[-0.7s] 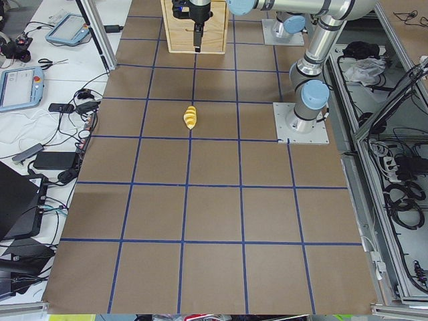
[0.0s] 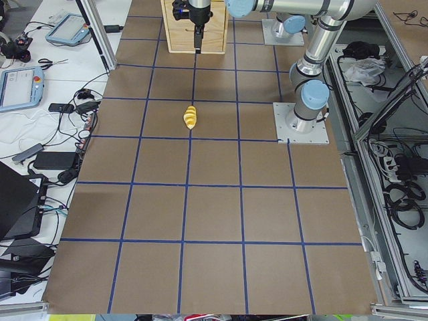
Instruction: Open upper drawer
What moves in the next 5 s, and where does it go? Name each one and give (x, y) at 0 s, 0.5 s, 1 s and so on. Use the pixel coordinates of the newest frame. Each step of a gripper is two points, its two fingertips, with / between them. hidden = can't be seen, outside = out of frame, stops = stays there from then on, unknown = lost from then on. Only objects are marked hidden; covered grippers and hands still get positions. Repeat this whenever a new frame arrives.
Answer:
robot gripper: (198, 54)/(198, 50) (197, 54)/(197, 50) (195, 53)/(195, 50) (193, 42)/(193, 38) (191, 30)/(191, 27) stops

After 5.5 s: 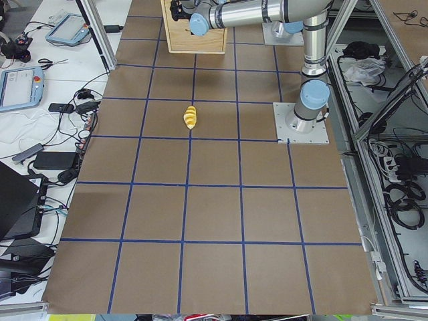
wooden drawer with black handle: (195, 8) (195, 9) (195, 10) (195, 13) (194, 19) (194, 25) (194, 27) stops
robot gripper: (195, 31)/(195, 28) (193, 34)/(193, 31) (192, 37)/(192, 35) (189, 42)/(189, 40) (187, 48)/(187, 46) (185, 54)/(185, 52) (186, 56)/(186, 53) (187, 57)/(187, 54) (193, 50)/(193, 47) (197, 45)/(197, 42) (197, 42)/(197, 39)

